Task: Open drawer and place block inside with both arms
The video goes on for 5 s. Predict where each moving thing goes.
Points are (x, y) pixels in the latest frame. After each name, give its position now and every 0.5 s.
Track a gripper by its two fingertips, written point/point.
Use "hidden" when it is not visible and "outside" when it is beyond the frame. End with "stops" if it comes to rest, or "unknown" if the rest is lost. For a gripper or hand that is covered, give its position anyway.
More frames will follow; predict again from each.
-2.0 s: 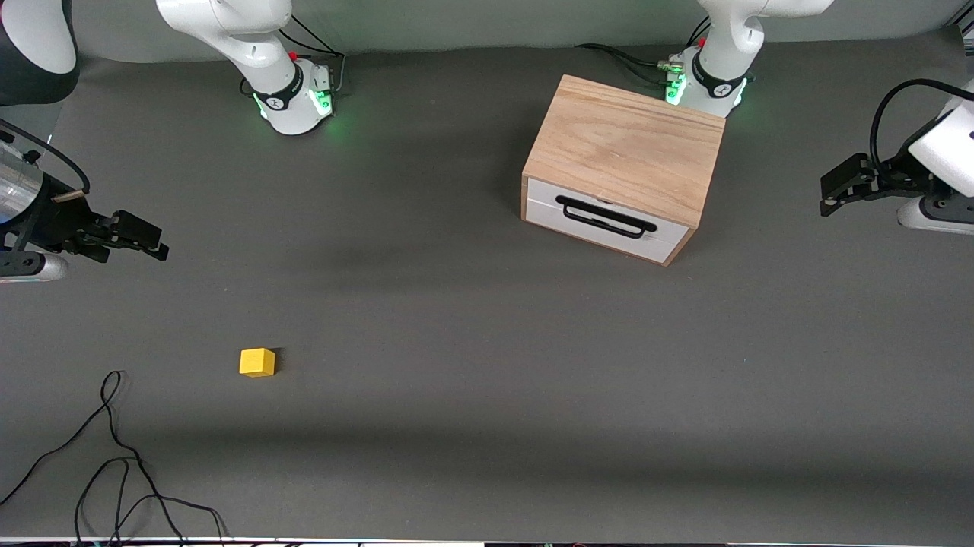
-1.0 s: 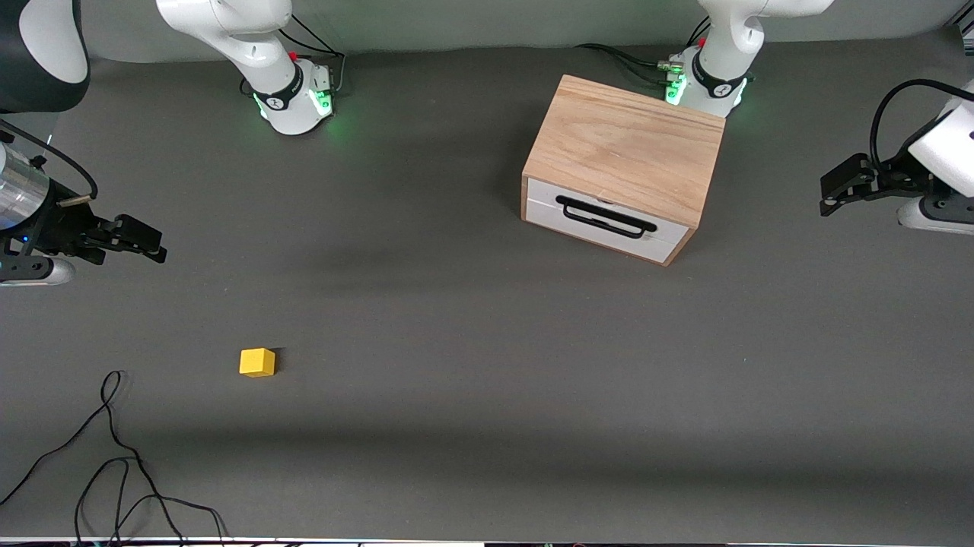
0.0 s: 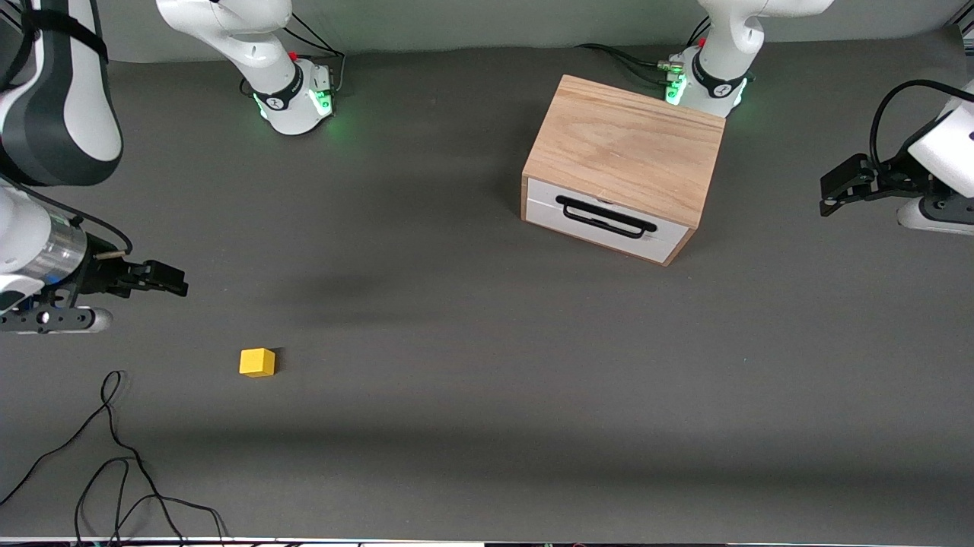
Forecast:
robot's left gripper: (825, 211)/(897, 218) (823, 214)/(893, 217) (792, 234)/(847, 213) (702, 259)/(741, 219) (641, 283)/(666, 239) (623, 281)/(643, 239) (605, 263)/(622, 223) (606, 259)/(622, 219) (605, 262)/(620, 223) (603, 267)/(618, 228) (598, 279)/(613, 239)
robot's right gripper: (131, 292)/(184, 291) (150, 316)/(200, 315) (180, 351)/(226, 351) (195, 356)/(239, 356) (204, 361)/(247, 361) (229, 367)/(268, 367) (242, 364)/(280, 363) (242, 364)/(280, 363) (240, 369)/(275, 369) (246, 372)/(269, 371) (236, 375)/(260, 374)

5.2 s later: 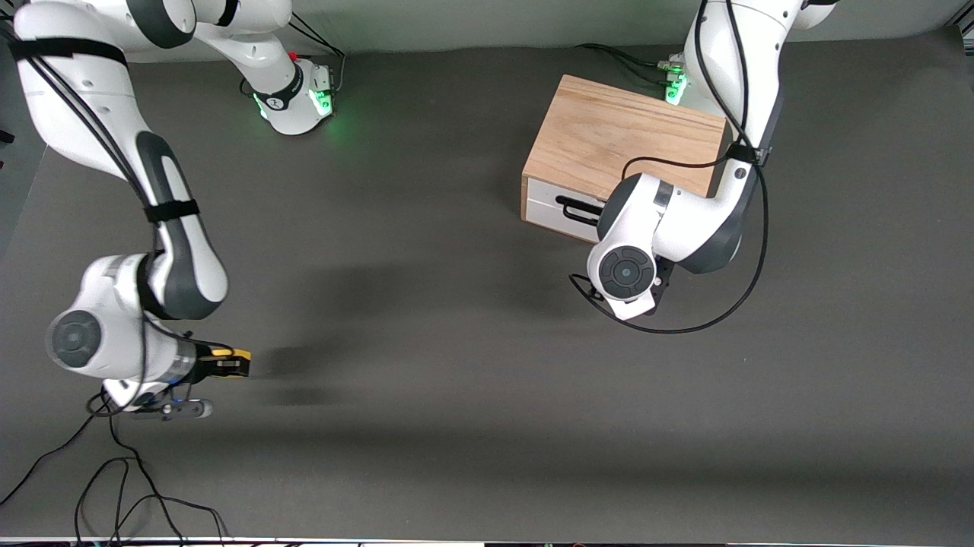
yellow block: (231, 363) (217, 357) (219, 354) (218, 353) (215, 353) (219, 354) (317, 312) (448, 253) (532, 218) (557, 209) (557, 216)
white drawer with black handle: (610, 204) (610, 204) (610, 204) (608, 210) (605, 218) (600, 234) stops
robot's left gripper: (598, 280)/(613, 240) (610, 269)/(626, 227) (609, 267)/(624, 228) (606, 274)/(621, 235) (596, 301)/(611, 261) (597, 320)/(611, 278) (621, 299)/(637, 252) (721, 272)/(751, 219) (832, 230)/(899, 209) (873, 246)/(941, 242) (850, 198)/(915, 197)
robot's right gripper: (219, 372)/(244, 372) (205, 367)/(231, 366) (208, 366)/(234, 365) (207, 362)/(235, 360) (203, 366)/(231, 364) (197, 370)/(227, 368) (308, 324)/(338, 328) (431, 260)/(460, 267) (533, 212)/(560, 219) (542, 210)/(567, 217) (541, 217)/(568, 224)

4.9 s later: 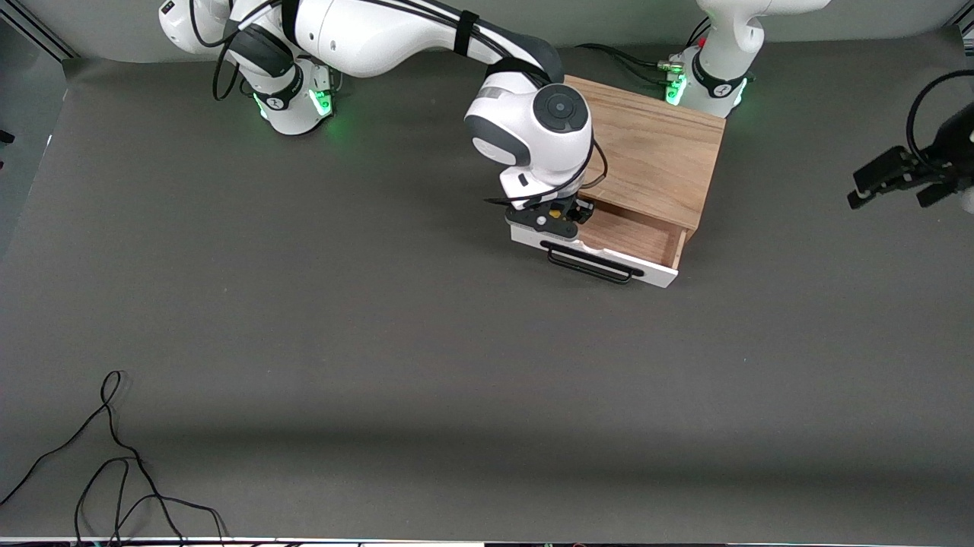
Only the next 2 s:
robot's left gripper: (853, 203)/(918, 201) (827, 185)/(894, 187) (800, 194)/(865, 197) (807, 197)/(874, 201) (811, 199)/(879, 203)
robot's right gripper: (542, 215)/(567, 223) (533, 208)/(578, 220) (373, 255)/(424, 265) (112, 259)/(162, 269) (107, 239)/(162, 241)

